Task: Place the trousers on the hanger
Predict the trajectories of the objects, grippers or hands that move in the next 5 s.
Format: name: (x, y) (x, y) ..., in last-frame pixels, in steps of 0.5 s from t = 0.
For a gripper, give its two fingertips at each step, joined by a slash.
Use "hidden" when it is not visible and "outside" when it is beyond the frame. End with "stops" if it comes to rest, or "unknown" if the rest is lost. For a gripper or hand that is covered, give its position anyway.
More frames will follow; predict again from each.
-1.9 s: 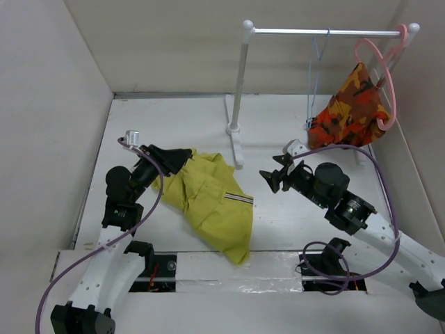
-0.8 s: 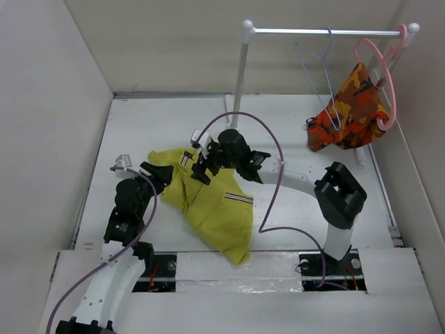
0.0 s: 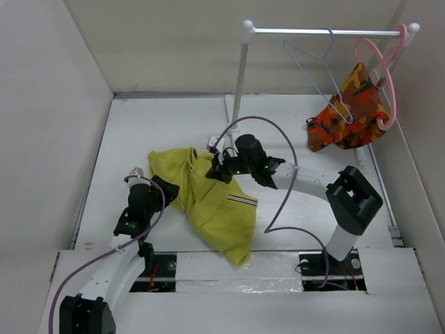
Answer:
yellow-green trousers: (211, 199) (211, 199) (212, 198) (222, 193) (268, 189) (268, 189) (268, 189) (259, 184) (250, 180) (245, 179) (245, 181)
robot's left gripper: (167, 195)/(177, 187) (170, 196)/(180, 189) (172, 194)/(178, 191) (177, 186)/(179, 185) (189, 180)/(199, 175) (178, 181)/(190, 173) (176, 186)/(182, 181) (170, 147)/(172, 145) (138, 108)/(140, 106) (123, 117)/(137, 111) (155, 149)/(165, 146)
robot's right gripper: (206, 176)/(206, 176) (208, 181)/(214, 165) (196, 183)/(198, 176) (242, 168)/(243, 168) (325, 173)/(326, 174) (324, 161)/(344, 166) (277, 168)/(278, 168) (262, 197)/(271, 192) (261, 195)/(270, 190) (264, 191)/(264, 191) (262, 193)/(262, 193)

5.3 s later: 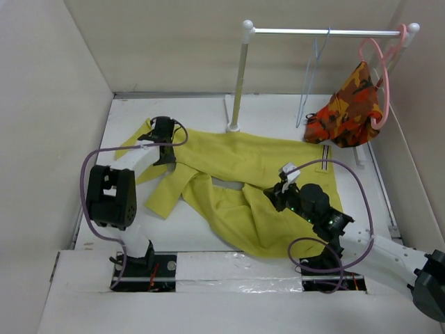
yellow-green trousers: (245, 182) (245, 182) (245, 182) (245, 182) (245, 182) (245, 182) (246, 182) (248, 182) (251, 181) (254, 180) (254, 180)
robot's left gripper: (160, 163)/(168, 162) (163, 166)/(165, 165) (111, 105)/(114, 104) (115, 106)/(129, 101) (220, 146)/(223, 146) (235, 184)/(242, 186) (221, 186)/(229, 187) (224, 187)/(232, 188) (221, 186)/(229, 188) (217, 182)/(227, 183) (195, 148)/(197, 147)
robot's right gripper: (263, 191)/(263, 191) (263, 192)/(264, 191) (265, 196)/(266, 195) (277, 188)/(277, 188) (321, 173)/(331, 176) (326, 174)/(336, 179) (336, 177)/(336, 177) (334, 175)/(345, 183) (340, 177)/(340, 177) (352, 170)/(367, 182) (293, 174)/(293, 174)

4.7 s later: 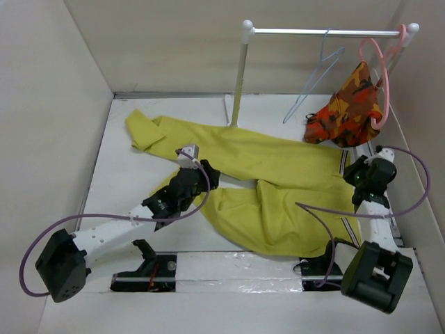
robot's left gripper: (209, 171)/(218, 171) (187, 143)/(193, 141) (163, 130)/(170, 128) (162, 135)/(170, 136) (157, 134)/(159, 134) (98, 136)/(108, 132) (127, 121)/(134, 118) (177, 185)/(181, 183) (177, 199)/(193, 195) (163, 203)/(177, 196) (161, 208)/(172, 198)
robot's right gripper: (346, 168)/(346, 168) (278, 180)/(278, 180) (269, 182)/(273, 179) (267, 182)/(272, 179) (267, 183)/(272, 180) (266, 184)/(271, 181) (264, 184)/(264, 183) (265, 183)/(265, 183) (269, 179)/(270, 178) stops

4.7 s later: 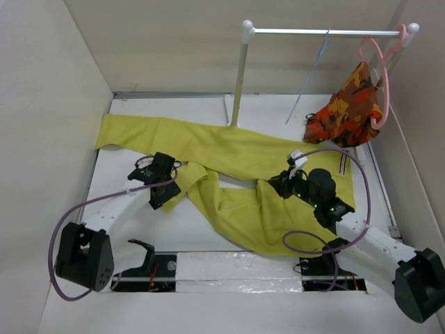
yellow-green trousers: (250, 179) (249, 178) (248, 177) (247, 177) (244, 183) (244, 185) (244, 185) (242, 184) (245, 179) stops
robot's left gripper: (162, 204)/(175, 196) (164, 214)/(173, 205) (166, 205)/(168, 203) (130, 138)/(133, 136) (83, 152)/(86, 150) (104, 154)/(107, 152) (122, 162)/(125, 161) (116, 166)/(119, 166) (123, 167)/(126, 166) (126, 170)/(128, 170) (123, 172)/(126, 172)
robot's right gripper: (267, 181)/(269, 179) (268, 180)/(270, 178) (267, 183)/(269, 181) (269, 181)/(270, 180) (290, 177)/(291, 177) (341, 183)/(354, 192) (349, 190)/(359, 201) (347, 192)/(347, 192) (354, 167)/(356, 169) (375, 195)/(376, 196) (364, 210)/(369, 221)

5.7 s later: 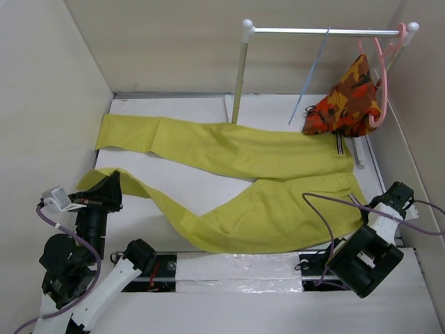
yellow-green trousers: (246, 179) (247, 179) (248, 179) (248, 179) (248, 179) (248, 179) (249, 179) (245, 177) (230, 168) (221, 161) (220, 157)
robot's left gripper: (115, 171)/(117, 170) (116, 167)/(119, 167) (122, 167)/(124, 167) (123, 167)/(126, 166) (120, 168)/(122, 167) (116, 169)/(119, 168) (109, 163)/(111, 162) (100, 165)/(102, 163) (103, 136)/(106, 134) (93, 131)/(95, 128) (78, 128)/(80, 126)
robot's right gripper: (365, 218)/(365, 218) (370, 191)/(377, 204) (378, 214)/(382, 222) (375, 207)/(379, 216) (367, 209)/(369, 214) (368, 208)/(368, 208) (385, 191)/(385, 191) (380, 179)/(380, 179) (357, 147)/(357, 147) (355, 139)/(355, 139) (354, 133)/(354, 133)

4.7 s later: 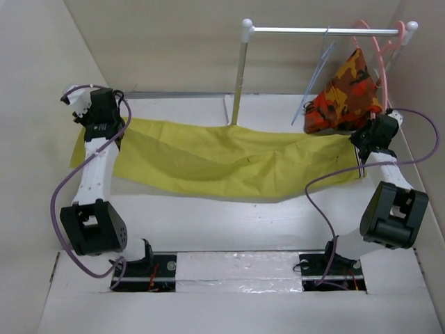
yellow-green trousers: (220, 159) (220, 155) (225, 154) (228, 154) (231, 153) (233, 148) (245, 151) stops
robot's left gripper: (90, 126)/(92, 124) (76, 129)/(78, 127) (86, 127)/(88, 125) (97, 121)/(99, 120) (95, 117)/(96, 115) (102, 98)/(103, 96) (101, 113)/(111, 104) (115, 125)/(120, 120) (119, 154)/(127, 146) stops
robot's right gripper: (355, 135)/(355, 135) (354, 135)/(354, 135) (349, 136)/(349, 136) (346, 136)/(346, 136) (350, 138)/(350, 138) (351, 139)/(351, 139) (346, 133)/(352, 139) (343, 142)/(343, 142) (327, 162)/(335, 169) (340, 167)/(348, 174) (335, 170)/(342, 178)

